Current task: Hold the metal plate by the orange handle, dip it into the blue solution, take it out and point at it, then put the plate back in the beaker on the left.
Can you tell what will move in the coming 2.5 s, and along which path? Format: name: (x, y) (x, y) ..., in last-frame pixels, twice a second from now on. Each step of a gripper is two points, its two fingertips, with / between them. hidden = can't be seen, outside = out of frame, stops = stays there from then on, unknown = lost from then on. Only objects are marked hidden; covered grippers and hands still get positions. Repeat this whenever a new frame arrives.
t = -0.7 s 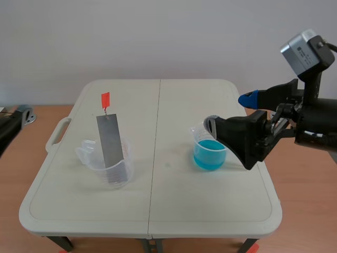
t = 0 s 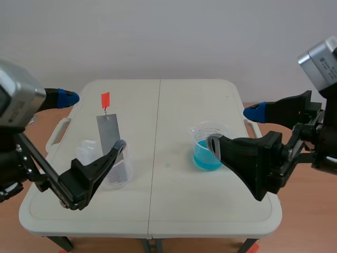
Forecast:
robot's left gripper: (75, 100)/(118, 138) (73, 100)/(115, 138) (73, 100)/(115, 138) (73, 100)/(115, 138) (73, 95)/(115, 133) (71, 91)/(113, 128)

